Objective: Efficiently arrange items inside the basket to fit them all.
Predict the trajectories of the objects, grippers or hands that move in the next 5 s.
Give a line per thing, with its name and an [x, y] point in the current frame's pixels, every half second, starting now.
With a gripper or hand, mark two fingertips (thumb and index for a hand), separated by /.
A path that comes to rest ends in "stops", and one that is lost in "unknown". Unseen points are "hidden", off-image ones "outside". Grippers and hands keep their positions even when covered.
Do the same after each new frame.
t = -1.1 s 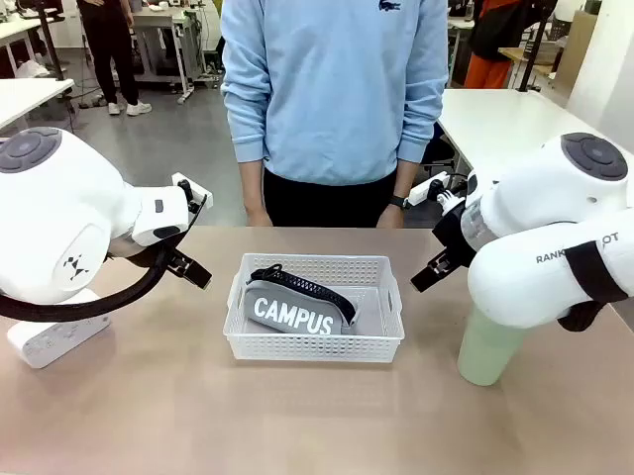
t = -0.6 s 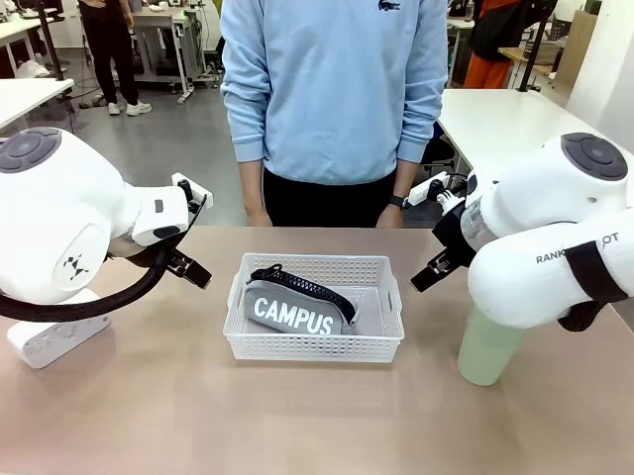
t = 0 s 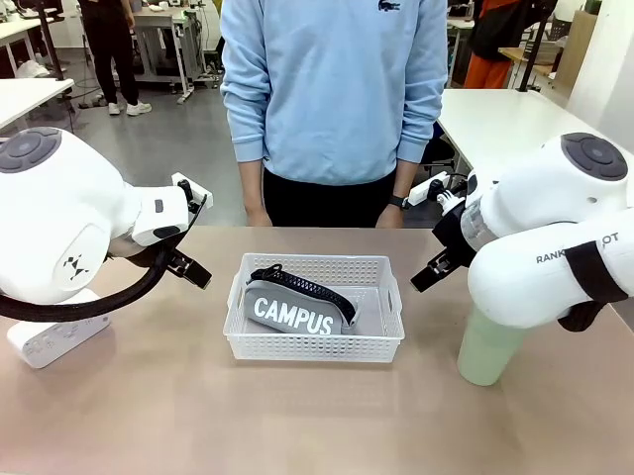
gray CAMPUS pencil case: [300, 305] [300, 305] [300, 305] [300, 305] [300, 305] [301, 304] [316, 300] [353, 290] [358, 295] stops
hand on the left: [271, 237]/[265, 249] [271, 237]/[265, 249] [271, 237]/[264, 249] [270, 237]/[263, 249] [272, 223]/[266, 237] [277, 231]/[273, 248] [299, 255]/[292, 276] [347, 235]/[336, 259] [350, 252]/[340, 272] [344, 251]/[336, 265] [306, 193]/[303, 204]
hand on the right: [376, 236]/[383, 248] [376, 236]/[383, 248] [376, 236]/[383, 248] [375, 236]/[382, 248] [366, 226]/[371, 238] [337, 249]/[343, 250] [325, 286]/[337, 281] [347, 272]/[365, 278] [353, 289]/[371, 294] [362, 283]/[377, 287] [383, 200]/[389, 211]
robot's left gripper: [208, 287]/[174, 264] [208, 287]/[174, 264] [198, 269]/[162, 261] outside outside outside outside outside [27, 202]/outside [61, 260]/[18, 244] [59, 258]/[16, 246]
robot's right gripper: [448, 261]/[415, 283] [448, 261]/[415, 284] [472, 232]/[436, 243] outside outside outside outside stops

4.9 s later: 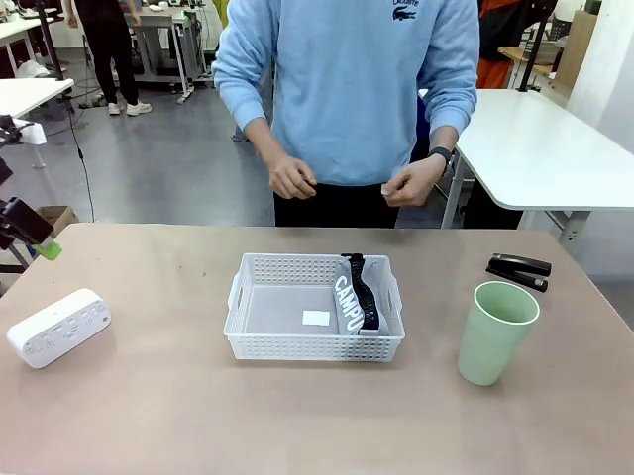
white power strip: [59, 328] [59, 328] [59, 328] [59, 328] [59, 328] [59, 328] [56, 326] [56, 325] [33, 295] [4, 257] [2, 267]
hand on the left: [316, 183]/[314, 194] [266, 233]/[260, 246] [253, 236]/[247, 249] [247, 237]/[242, 249] [265, 237]/[258, 249] [286, 235]/[278, 248] stops
hand on the right: [382, 192]/[388, 202] [385, 233]/[390, 246] [372, 234]/[378, 247] [373, 236]/[379, 248] [376, 237]/[382, 249] [397, 236]/[403, 249] stops
robot's left gripper: [55, 255]/[10, 245] [59, 274]/[32, 249] [49, 303]/[26, 277] [54, 331]/[36, 305] [77, 341]/[62, 316] [80, 346]/[67, 320] [81, 347]/[70, 323] [79, 345]/[71, 325] [73, 325]/[64, 305] [9, 283]/[3, 256] outside

